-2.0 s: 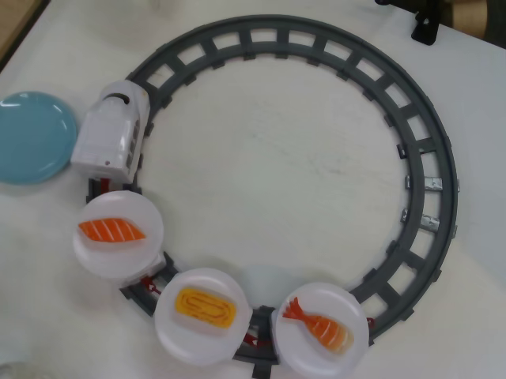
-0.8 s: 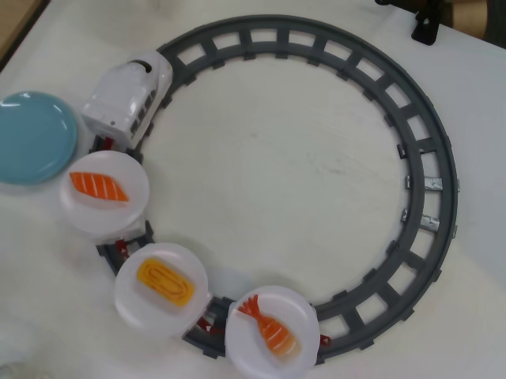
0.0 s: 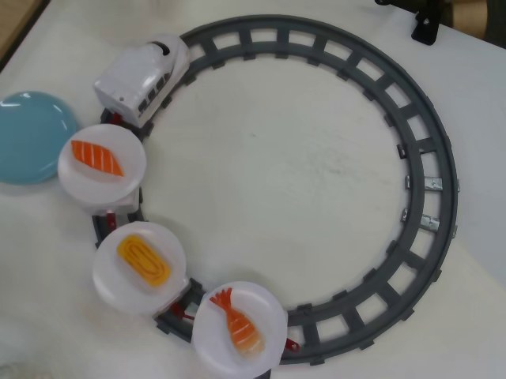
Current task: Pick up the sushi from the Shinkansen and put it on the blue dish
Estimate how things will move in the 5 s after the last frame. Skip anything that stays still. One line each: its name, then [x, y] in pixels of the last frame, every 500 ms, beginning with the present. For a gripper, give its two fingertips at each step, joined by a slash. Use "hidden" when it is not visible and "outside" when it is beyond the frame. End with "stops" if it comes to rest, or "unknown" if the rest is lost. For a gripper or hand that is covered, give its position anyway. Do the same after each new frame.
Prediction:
shrimp sushi: [240, 325] [220, 318] [200, 310] [183, 300] [166, 288] [151, 275] [138, 260] [127, 243] [119, 228] [114, 215] [98, 205]
white toy Shinkansen train: [143, 81] [154, 69] [167, 58] [180, 50] [196, 42] [211, 35] [227, 30] [243, 26] [259, 24] [276, 23] [291, 24]
salmon sushi: [96, 157] [98, 139] [101, 122] [107, 105] [114, 90] [123, 75] [134, 61] [146, 48] [159, 37] [173, 27] [187, 20]
yellow egg sushi: [144, 261] [132, 245] [123, 228] [115, 212] [111, 194] [108, 175] [107, 158] [107, 140] [110, 124] [115, 108] [122, 93]
white robot gripper: outside outside [54, 141]/[40, 198] [111, 147]/[74, 208] [163, 181]/[119, 231] [172, 214]/[134, 258] [138, 224]/[124, 267] [105, 222]/[114, 264] [106, 214]/[125, 240] [105, 207]/[126, 223] [89, 198]/[108, 214]

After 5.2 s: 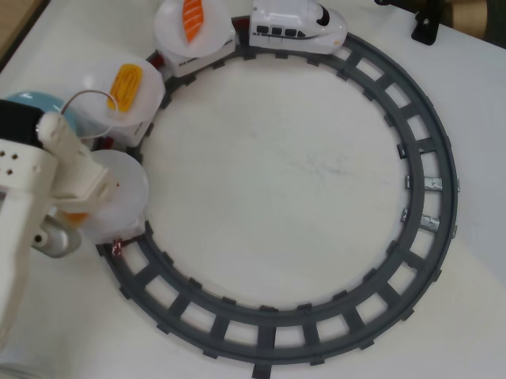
shrimp sushi: [89, 201] [39, 175] [12, 153] [1, 138] [6, 137] [13, 139] stops
white toy Shinkansen train: [297, 25] [312, 28] [326, 32] [341, 37] [355, 43] [369, 51] [381, 61] [394, 71] [404, 83] [413, 97] [421, 112]
salmon sushi: [193, 17] [208, 11] [224, 8] [241, 5] [257, 4] [274, 3] [292, 4] [310, 5] [328, 8] [345, 13] [360, 21]
yellow egg sushi: [125, 87] [133, 74] [144, 61] [155, 49] [167, 39] [181, 30] [196, 23] [212, 15] [227, 11] [243, 7] [260, 6]
white robot gripper: [78, 193]/[96, 211] [30, 166]/[47, 183] [8, 150]/[17, 168] [0, 136]/[5, 154] [2, 129]/[12, 148] [3, 130]/[18, 154] [2, 125]/[16, 163] [0, 121]/[14, 173] [0, 179]/[10, 222] [0, 222]/[7, 260] [0, 245]/[5, 282]

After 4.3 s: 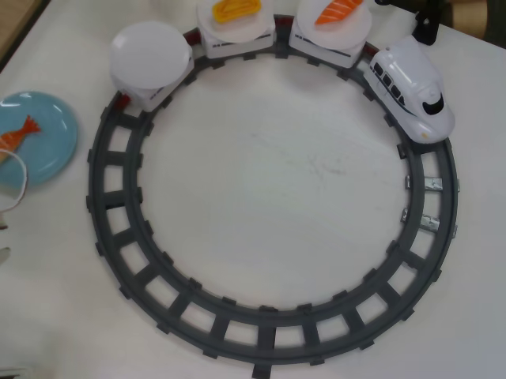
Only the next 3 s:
white toy Shinkansen train: [410, 91] [418, 106] [425, 121] [432, 136] [436, 152] [440, 168] [444, 185]
salmon sushi: [339, 10] [354, 18] [369, 26] [384, 33] [397, 45] [410, 57] [423, 69]
yellow egg sushi: [236, 8] [253, 7] [270, 5] [286, 4] [303, 8] [319, 11] [335, 15]
white robot gripper: [0, 213]/[8, 252] [0, 236]/[6, 273] [0, 258]/[4, 295] [0, 280]/[2, 316] [3, 288]/[6, 322] [6, 296]/[10, 329] [9, 304]/[14, 336]

